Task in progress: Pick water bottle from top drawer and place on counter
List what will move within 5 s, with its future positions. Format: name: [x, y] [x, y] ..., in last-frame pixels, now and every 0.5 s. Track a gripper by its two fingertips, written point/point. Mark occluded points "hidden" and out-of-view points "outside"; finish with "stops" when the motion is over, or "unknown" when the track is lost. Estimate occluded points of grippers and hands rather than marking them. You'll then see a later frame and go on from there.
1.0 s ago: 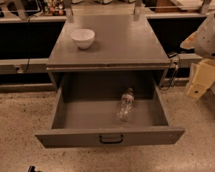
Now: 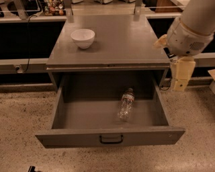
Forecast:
robot gripper with yellow fingers: [154, 46]/[178, 92] [152, 46]/[180, 92] [146, 50]/[178, 94] [139, 56]/[175, 96] [134, 60]/[170, 96] [130, 64]/[164, 96] [126, 67]/[157, 98] [114, 77]/[144, 104] [107, 88]/[137, 109] [107, 96]/[135, 112] [113, 104]/[129, 112]

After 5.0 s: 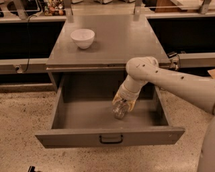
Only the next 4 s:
clear plastic water bottle: [124, 105] [128, 99] [137, 87] [148, 72] [155, 53] [149, 40] [145, 34] [137, 41] [133, 45]
robot gripper with yellow fingers: [113, 104]/[129, 112] [117, 98]/[129, 105] [127, 85]/[138, 95] [138, 68]/[148, 80] [143, 50]/[154, 62] [140, 37]/[150, 50] [136, 31]/[146, 43] [129, 39]/[140, 49] [124, 44]/[136, 54]

